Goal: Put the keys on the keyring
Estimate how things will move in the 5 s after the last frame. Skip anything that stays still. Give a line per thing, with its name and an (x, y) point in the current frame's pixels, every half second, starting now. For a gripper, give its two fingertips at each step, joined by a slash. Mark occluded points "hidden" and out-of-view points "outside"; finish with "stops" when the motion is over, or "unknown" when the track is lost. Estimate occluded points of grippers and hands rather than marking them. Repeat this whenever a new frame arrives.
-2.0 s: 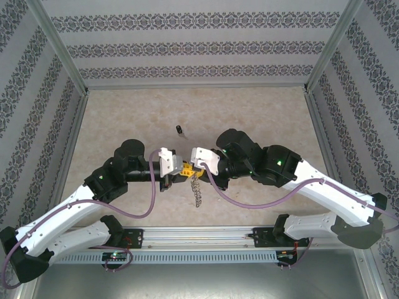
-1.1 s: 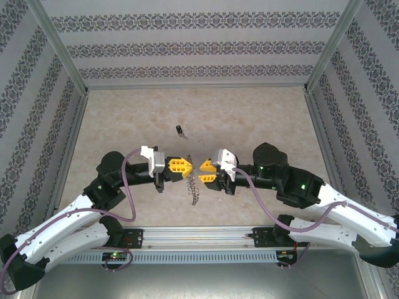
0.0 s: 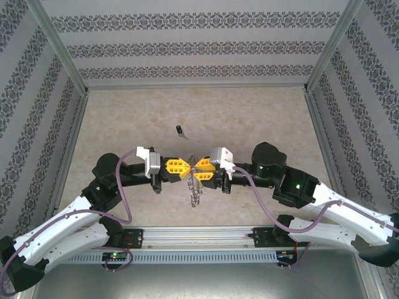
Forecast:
metal keyring with many small rings: (194, 179) (192, 180) (191, 181) (190, 182) (192, 181) (192, 182) (192, 183) (192, 184) (191, 185) (189, 187) (187, 189)
small silver key: (196, 173) (196, 173) (196, 174) (195, 176) (194, 174) (193, 173) (192, 174) (191, 174) (191, 176) (190, 178) (189, 181)
robot's left gripper: (190, 168)/(190, 168) (190, 168)/(190, 169) (190, 168)/(190, 169) (191, 169)/(191, 170) (191, 169)/(191, 170) (190, 169)/(190, 170) (189, 169)/(189, 173) (188, 172)/(189, 177) (188, 173)/(188, 176) (188, 175)/(188, 176) (184, 179)/(184, 180)
robot's right gripper: (194, 176)/(195, 168) (195, 175)/(196, 168) (200, 182)/(200, 177) (202, 174)/(203, 170) (194, 175)/(194, 170) (192, 172)/(192, 171) (193, 170)/(193, 170) (192, 174)/(192, 173) (191, 175)/(191, 175) (191, 178)/(191, 171) (206, 165)/(213, 146)

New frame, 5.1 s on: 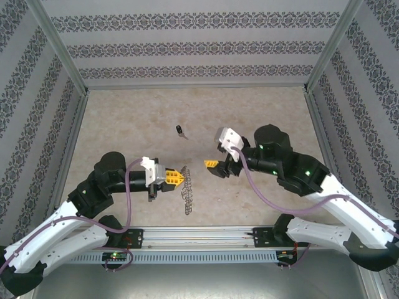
metal keyring with many small rings: (186, 189) (173, 188) (153, 183) (157, 181) stops
key with black tag: (181, 132) (181, 132) (181, 132) (181, 132) (182, 134) (184, 143) (193, 151) stops
small silver key: (189, 181) (176, 181) (157, 179) (159, 177) stops
robot's left gripper: (184, 180)/(184, 180) (175, 178)/(175, 179) (152, 173)/(153, 174) (154, 173)/(155, 173) stops
robot's right gripper: (205, 161)/(213, 142) (185, 130)/(197, 118) (169, 130)/(179, 121) (175, 135)/(183, 127) (181, 136)/(185, 133) (192, 143)/(192, 143) (208, 158)/(212, 156) (194, 150)/(202, 146) (192, 147)/(199, 144) (194, 149)/(200, 146) (196, 149)/(199, 147)

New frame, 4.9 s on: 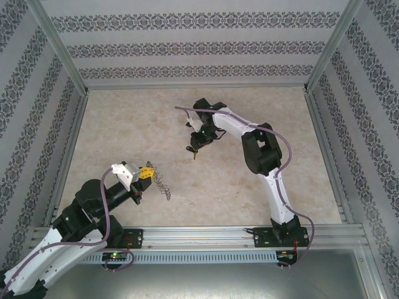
metal keyring with many small rings: (158, 180) (158, 180) (158, 181) (159, 180) (159, 180) (161, 180) (171, 183) (175, 185) stops
key with black tag: (193, 151) (193, 151) (193, 152) (192, 152) (190, 154) (189, 156) (185, 172) (182, 177) stops
small silver key: (160, 176) (160, 176) (160, 176) (160, 176) (161, 176) (164, 176) (173, 179) (176, 180) hidden hidden hidden
robot's left gripper: (154, 171)/(155, 171) (154, 171)/(155, 172) (154, 171)/(154, 172) (154, 171)/(155, 172) (154, 171)/(155, 172) (156, 170)/(156, 171) (168, 173)/(168, 174) (172, 176)/(173, 176) stops
robot's right gripper: (195, 148)/(199, 147) (195, 150)/(198, 148) (196, 149)/(197, 148) (195, 149)/(196, 148) (198, 152)/(198, 151) (189, 153)/(189, 152) (185, 174)/(186, 173) (180, 174)/(180, 174) stops

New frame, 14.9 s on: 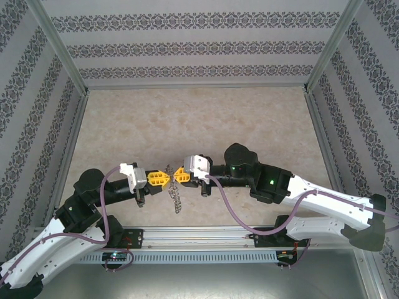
robot's right gripper: (175, 177)/(175, 177) (175, 181)/(175, 180) (175, 182)/(175, 182) (175, 183)/(175, 183) (176, 183)/(176, 182) (179, 189)/(179, 180) (182, 182)/(183, 173) (176, 180)/(176, 174) (174, 180)/(175, 174) (175, 178)/(175, 178) (178, 178)/(178, 177)

